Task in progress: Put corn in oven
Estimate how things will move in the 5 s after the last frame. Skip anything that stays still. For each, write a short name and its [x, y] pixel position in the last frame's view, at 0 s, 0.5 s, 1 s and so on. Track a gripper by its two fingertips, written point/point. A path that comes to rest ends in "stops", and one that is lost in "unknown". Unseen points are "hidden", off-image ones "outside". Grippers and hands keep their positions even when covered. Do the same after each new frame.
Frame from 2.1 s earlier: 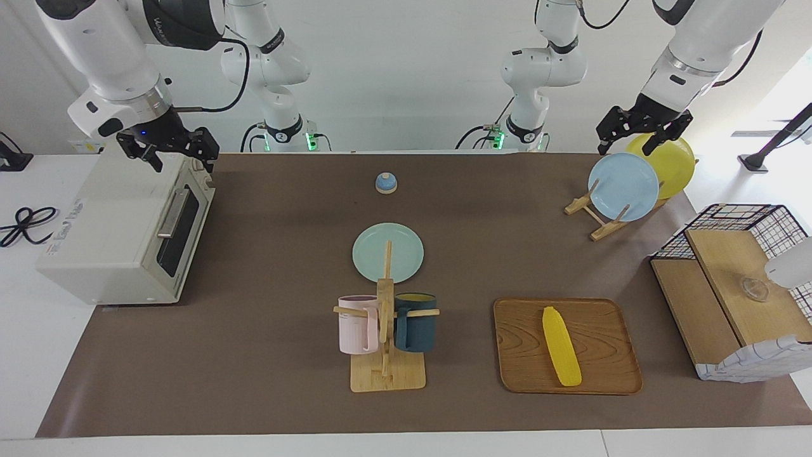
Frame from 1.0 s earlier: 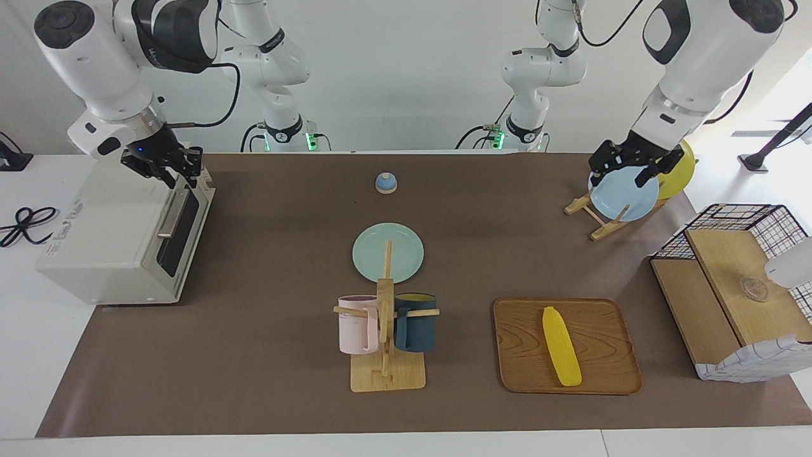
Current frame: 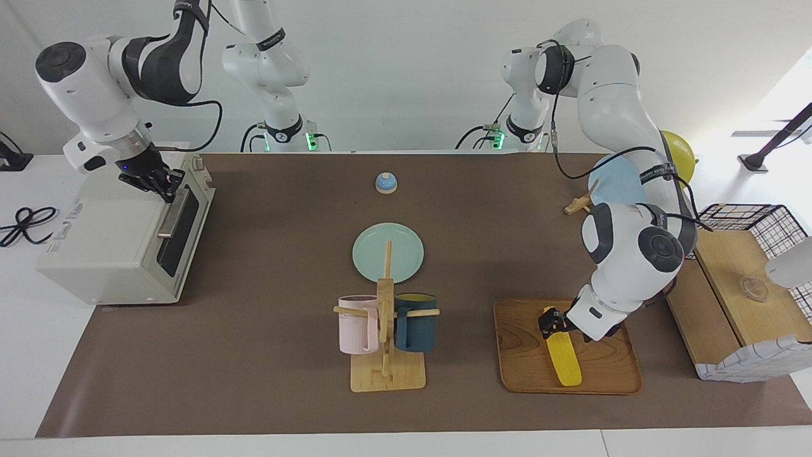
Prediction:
yellow corn cob: [561, 345] [561, 345] [562, 333] [551, 303] [472, 240] [406, 231] [397, 246] [394, 248] stops
oven door with glass window: [183, 231] [183, 231] [183, 231] [186, 231] [198, 233] [214, 243] [220, 248] stops
robot's left gripper: [548, 336]/[586, 339] [546, 348]/[582, 353] [553, 351]/[575, 354] [549, 308]/[573, 310] [454, 232]/[476, 233] [393, 231]/[413, 232] [383, 251]/[402, 252] [382, 252]/[410, 253] [466, 245]/[503, 244] [553, 221]/[593, 222] [590, 181]/[632, 181]
robot's right gripper: [170, 200]/[170, 200] [171, 201]/[171, 201] [172, 204]/[173, 204] [181, 205]/[181, 205] [212, 216]/[212, 216] [245, 241]/[246, 241] [256, 253]/[256, 253] [261, 258]/[261, 258] [334, 252]/[335, 252] [425, 257]/[426, 257] [420, 263]/[426, 264]

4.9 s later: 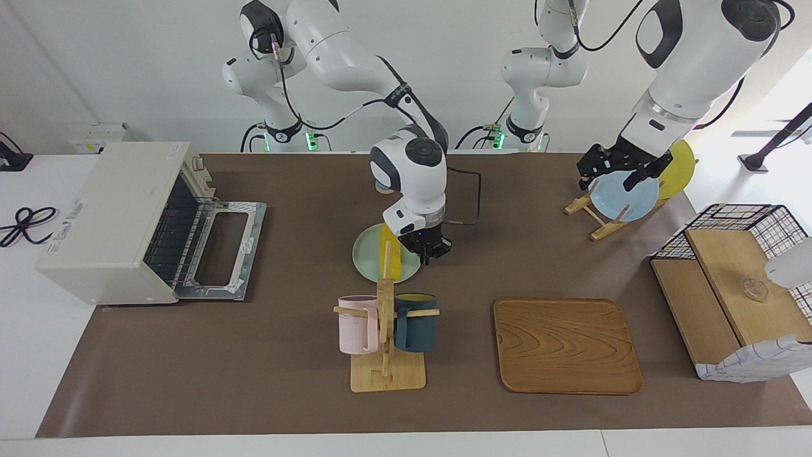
yellow corn cob: [391, 249] [391, 249] [390, 249] [340, 252] [256, 246] [204, 236] [169, 233] [175, 234] [185, 231] stops
light green plate: [387, 253] [387, 253] [386, 252] [350, 254] [269, 250] [216, 238] [180, 234] stops
robot's left gripper: [585, 187]/[626, 188] [596, 171]/[638, 170] [607, 170]/[650, 171] [611, 169]/[654, 171] [611, 169]/[654, 170] [615, 175]/[657, 173] stops
robot's right gripper: [423, 263]/[427, 264] [416, 261]/[429, 264] [419, 261]/[420, 261] [387, 255]/[388, 255] [300, 248]/[301, 248] [251, 235]/[252, 236] [212, 229]/[213, 230] [208, 233]/[211, 234] [212, 235]/[225, 236] [264, 247]/[265, 247] [268, 252]/[268, 252]

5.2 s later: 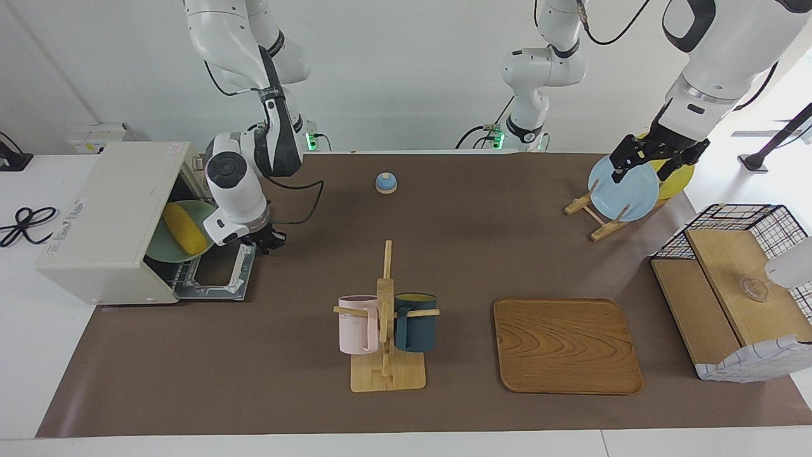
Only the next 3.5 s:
oven door with glass window: [222, 250] [222, 250] [202, 238] [184, 231] stops
robot's right gripper: [265, 253]/[266, 253] [260, 252]/[260, 252] [223, 225]/[223, 225] [170, 203]/[173, 204] [182, 169]/[195, 169] [178, 174]/[206, 174] [167, 167]/[214, 168] [166, 170]/[214, 170]

